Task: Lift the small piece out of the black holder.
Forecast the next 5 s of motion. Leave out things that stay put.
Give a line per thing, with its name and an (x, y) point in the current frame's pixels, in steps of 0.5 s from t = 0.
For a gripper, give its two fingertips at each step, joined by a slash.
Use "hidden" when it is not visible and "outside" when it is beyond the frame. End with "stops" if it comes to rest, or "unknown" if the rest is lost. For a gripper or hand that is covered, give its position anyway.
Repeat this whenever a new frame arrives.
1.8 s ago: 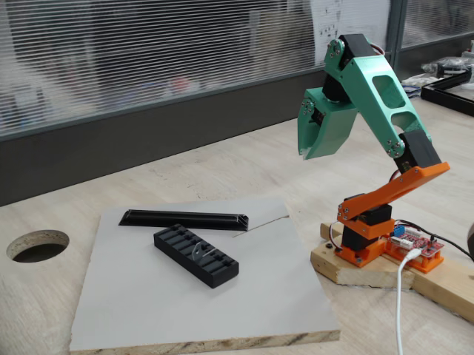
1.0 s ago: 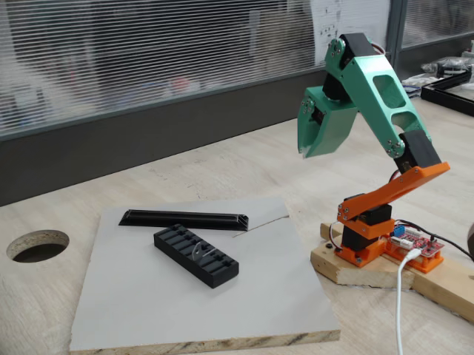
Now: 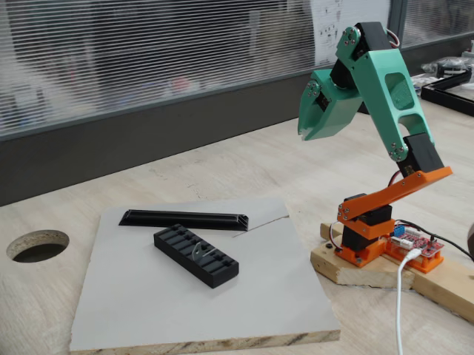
gripper: (319, 141)/(321, 144) (319, 140)/(321, 143) (319, 140)/(321, 143) (319, 140)/(320, 143) (300, 158)/(302, 160) (279, 179)/(282, 181) (199, 217)/(202, 220) (197, 219)/(208, 231) (212, 248)/(230, 262) (199, 264)/(215, 278) (203, 265)/(221, 278)

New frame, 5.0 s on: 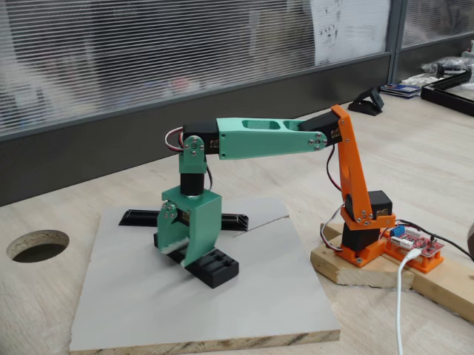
small metal piece: (203, 252) (203, 252) (201, 252) (200, 252) (200, 252) (200, 252) (196, 252) (191, 252) stops
black slotted holder: (196, 256) (196, 256) (195, 255) (195, 254) (195, 254) (194, 254) (192, 254) (188, 254) stops
gripper: (203, 265)/(221, 278) (207, 264)/(226, 276) (203, 259)/(218, 272) (202, 258)/(218, 272) (201, 265)/(219, 278) (202, 258)/(217, 272) (205, 265)/(221, 278) (189, 264)/(204, 278) (197, 258)/(212, 272) (194, 254)/(205, 269) (181, 254)/(192, 270)

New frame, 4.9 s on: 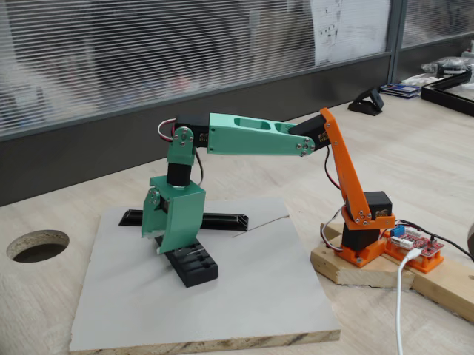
small metal piece: (190, 251) (190, 251) (190, 251) (189, 252) (185, 250) (174, 234) (185, 166) (206, 124) (217, 135) (220, 141) (220, 141)
gripper: (183, 254)/(193, 270) (182, 256)/(192, 272) (183, 264)/(195, 280) (182, 263)/(185, 267) (182, 262)/(182, 263) (174, 238)/(174, 238) (173, 171)/(174, 171) (199, 110)/(199, 111) (212, 142)/(212, 143) stops

